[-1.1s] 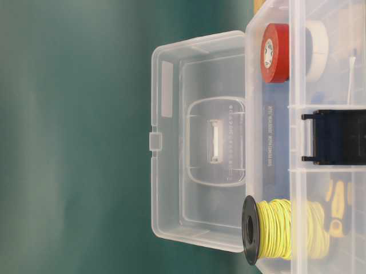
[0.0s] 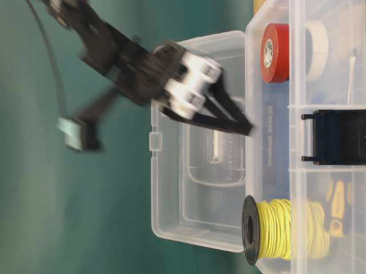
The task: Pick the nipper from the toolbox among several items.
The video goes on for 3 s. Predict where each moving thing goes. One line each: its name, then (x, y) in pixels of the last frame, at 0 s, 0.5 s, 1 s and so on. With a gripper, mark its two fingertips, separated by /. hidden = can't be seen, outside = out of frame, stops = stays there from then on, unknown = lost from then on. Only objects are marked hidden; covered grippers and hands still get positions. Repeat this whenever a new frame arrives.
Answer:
blue-handled nipper: (322, 134) (322, 134) (308, 135) (233, 133) (200, 117) hidden hidden
black and white robot gripper: (249, 135)/(253, 127) (311, 137)/(318, 132) (303, 143)/(307, 138) (227, 135)/(231, 130) (191, 123)/(196, 115) outside outside

